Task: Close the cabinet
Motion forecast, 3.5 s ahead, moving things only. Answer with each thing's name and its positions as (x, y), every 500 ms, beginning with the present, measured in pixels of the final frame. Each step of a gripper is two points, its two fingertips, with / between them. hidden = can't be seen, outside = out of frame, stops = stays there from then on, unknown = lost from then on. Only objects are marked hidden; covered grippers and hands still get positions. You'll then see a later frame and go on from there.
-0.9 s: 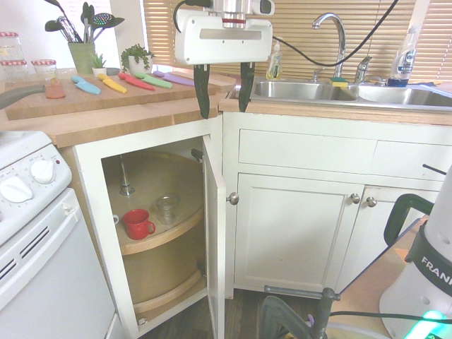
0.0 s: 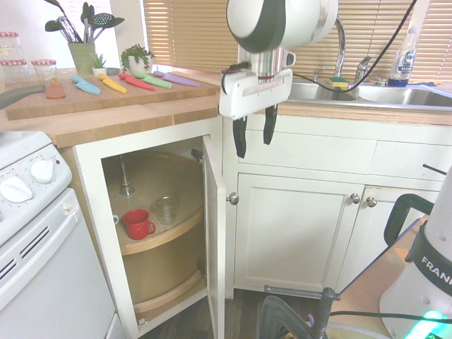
white cabinet door with silver knob: (214, 237) (214, 237) (214, 237) (214, 237) (214, 237) (208, 239) (193, 237) (171, 232)
robot gripper: (242, 157)/(267, 144) (242, 177)/(256, 158) (232, 177)/(244, 158) (232, 173)/(240, 162) (232, 170)/(237, 165) (218, 173)/(221, 169) (192, 169)/(195, 166) (159, 160)/(163, 157)

